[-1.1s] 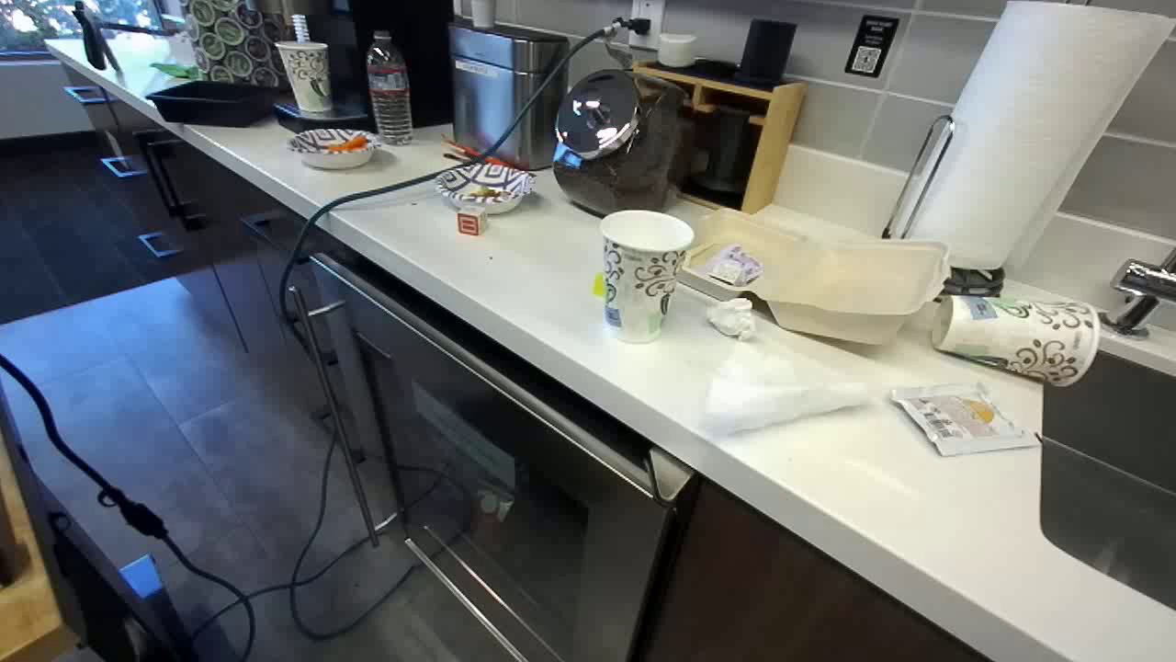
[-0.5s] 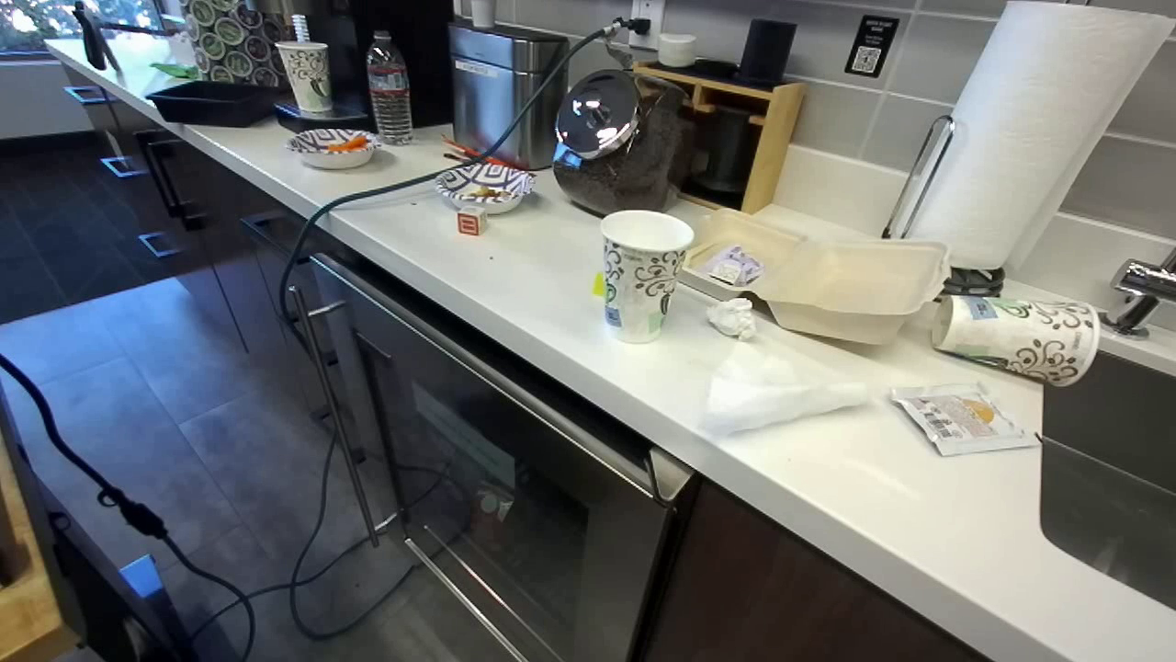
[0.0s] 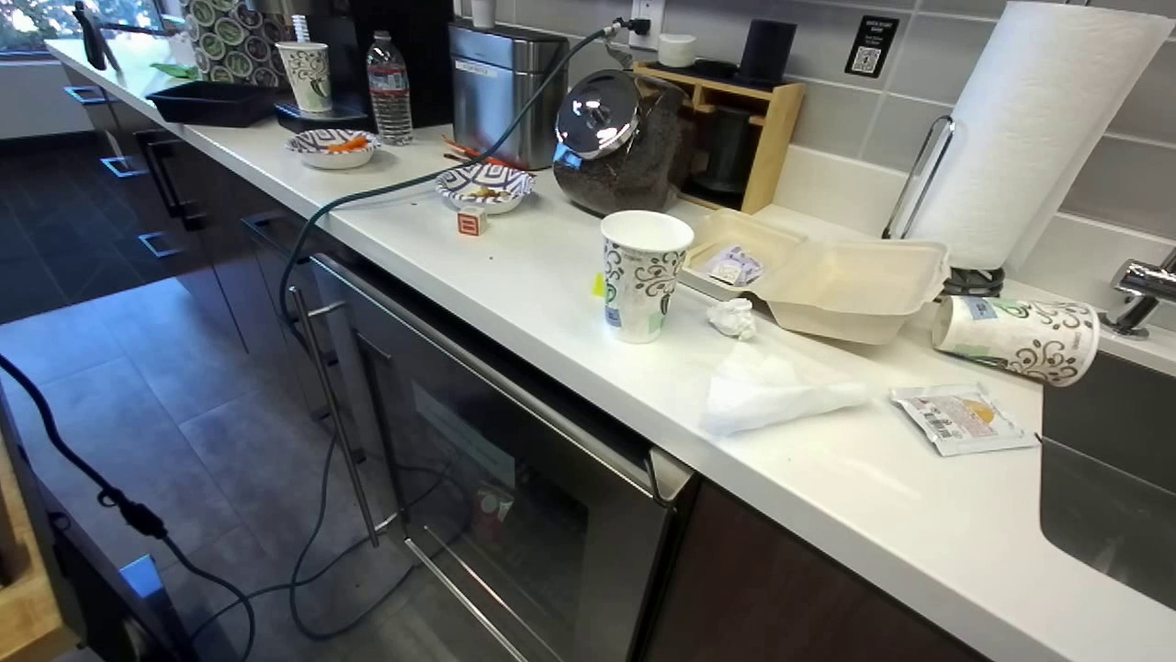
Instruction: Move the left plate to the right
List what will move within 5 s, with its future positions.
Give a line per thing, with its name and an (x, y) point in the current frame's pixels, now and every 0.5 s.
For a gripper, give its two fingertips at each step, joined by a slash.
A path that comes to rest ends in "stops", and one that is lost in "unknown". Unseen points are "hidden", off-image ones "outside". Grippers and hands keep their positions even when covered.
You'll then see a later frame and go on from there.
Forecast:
patterned paper bowl with carrots: (333, 147) (333, 147) (333, 147) (333, 147) (333, 147) (329, 142) (326, 137) (323, 120) (345, 91) (396, 88) (438, 102)
black robot gripper: outside (228, 42)/(257, 37) (255, 44)/(290, 44) (322, 93)/(347, 106) (349, 132)/(369, 153) (348, 133)/(362, 149) (346, 134)/(356, 146) (346, 121)/(352, 130) (358, 97)/(364, 106) (384, 102)/(389, 111) (413, 117)/(416, 126)

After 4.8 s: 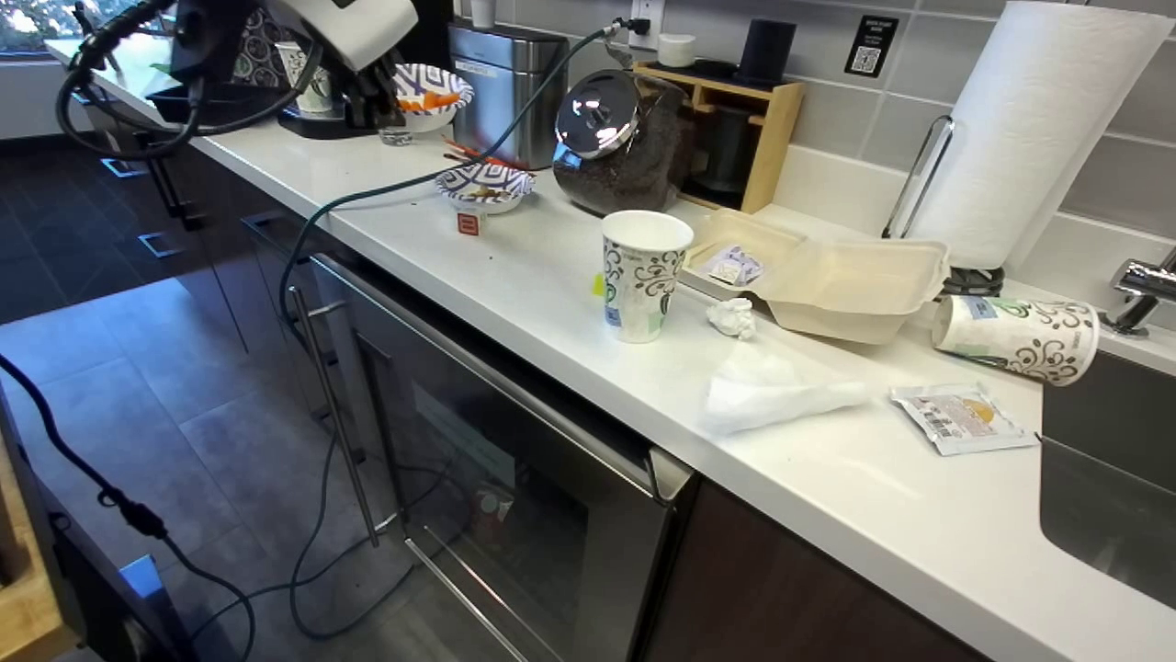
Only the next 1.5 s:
patterned paper bowl with carrots: (421, 97) (464, 108) (504, 166) (545, 228)
black robot gripper: (397, 114)/(401, 123) (436, 121)/(440, 130) (475, 179)/(476, 190) (514, 241)/(511, 254)

